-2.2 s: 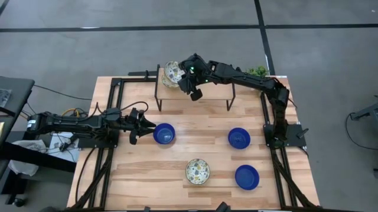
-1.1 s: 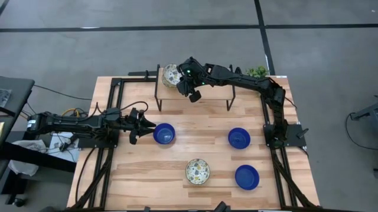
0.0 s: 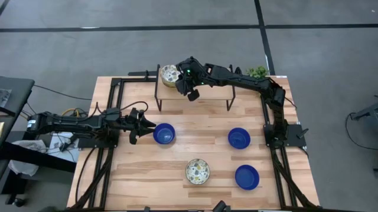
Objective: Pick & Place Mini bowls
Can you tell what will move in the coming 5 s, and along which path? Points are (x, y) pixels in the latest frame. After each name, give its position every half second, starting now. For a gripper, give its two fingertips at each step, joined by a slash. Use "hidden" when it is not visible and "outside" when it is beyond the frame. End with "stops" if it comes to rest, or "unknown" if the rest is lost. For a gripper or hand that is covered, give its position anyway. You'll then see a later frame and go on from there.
robot's right gripper: (177, 84)/(176, 82) (178, 85)/(177, 83) (179, 86)/(178, 83) (179, 85)/(178, 83) (177, 84)/(176, 82) (178, 85)/(177, 83) (179, 86)/(178, 84) (180, 87)/(177, 81) (179, 88)/(176, 81) (181, 80)/(179, 73) (180, 78)/(179, 71)

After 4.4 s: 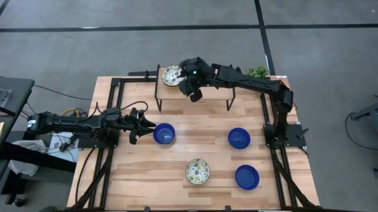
robot's left gripper: (157, 126)/(156, 131) (157, 126)/(156, 130) (157, 126)/(156, 130) (157, 126)/(156, 130) (157, 126)/(156, 130) (157, 126)/(156, 130) (157, 126)/(156, 130) (155, 122)/(153, 126) (172, 133)/(169, 138) (189, 153)/(187, 158) (190, 150)/(189, 155)
robot's right gripper: (180, 83)/(178, 76) (180, 78)/(179, 71) (183, 78)/(181, 71) (181, 74)/(180, 67) (191, 98)/(189, 91) (194, 127)/(193, 120) (201, 144)/(199, 138) (217, 155)/(215, 149) (218, 151)/(217, 145) (221, 141)/(220, 135) (223, 135)/(222, 129)

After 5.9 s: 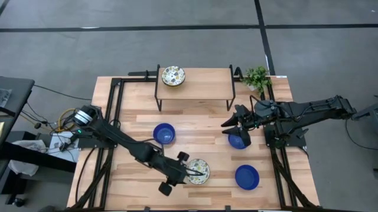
patterned bowl: (198, 171) (198, 171) (199, 171) (198, 170) (198, 170) (199, 169) (200, 169) (199, 168) (199, 168) (198, 165) (197, 160)
robot's left gripper: (190, 177)/(186, 183) (188, 173)/(184, 178) (190, 171)/(187, 176) (191, 171)/(188, 176) (192, 171)/(189, 176) (194, 172)/(190, 177) (194, 172)/(191, 177) (194, 172)/(191, 177) (194, 173)/(191, 177) (192, 173)/(191, 175) (192, 172)/(192, 172)

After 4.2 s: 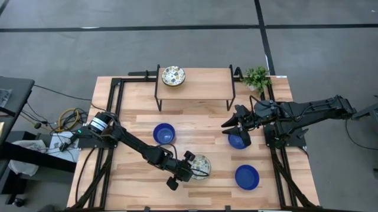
patterned bowl: (199, 167) (198, 163) (195, 154) (188, 126) (177, 100) (173, 82) (168, 65) (167, 56) (172, 59) (173, 67) (175, 73)
robot's left gripper: (193, 173)/(191, 176) (192, 173)/(192, 173) (194, 168)/(194, 168) (192, 138)/(192, 138) (182, 105)/(182, 105) (173, 79)/(173, 79) (170, 70)/(170, 70) (170, 63)/(170, 63) (172, 71)/(172, 71) (172, 78)/(172, 78) (174, 83)/(174, 83)
robot's right gripper: (222, 132)/(221, 127) (222, 132)/(221, 127) (222, 132)/(221, 127) (222, 130)/(221, 125) (220, 122)/(221, 118) stops

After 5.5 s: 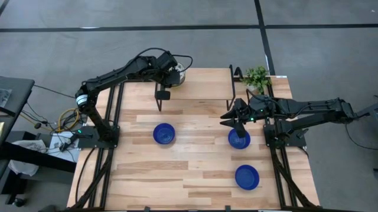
robot's left gripper: (173, 83)/(173, 83) (173, 85)/(173, 85) (173, 82)/(173, 82) (174, 83)/(174, 84) (174, 83)/(174, 84) (175, 82)/(174, 85) (175, 80)/(174, 86) (175, 82)/(175, 88) (175, 78)/(175, 85) (173, 77)/(173, 83) (171, 70)/(171, 76)

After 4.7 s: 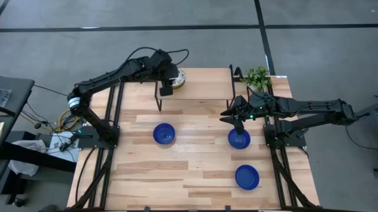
robot's left gripper: (174, 73)/(175, 79) (169, 70)/(170, 76) (167, 70)/(169, 76) (158, 99)/(160, 105) (159, 129)/(161, 135) (155, 140)/(156, 146) (151, 138)/(152, 144) (154, 137)/(154, 143) (159, 139)/(157, 144) stops

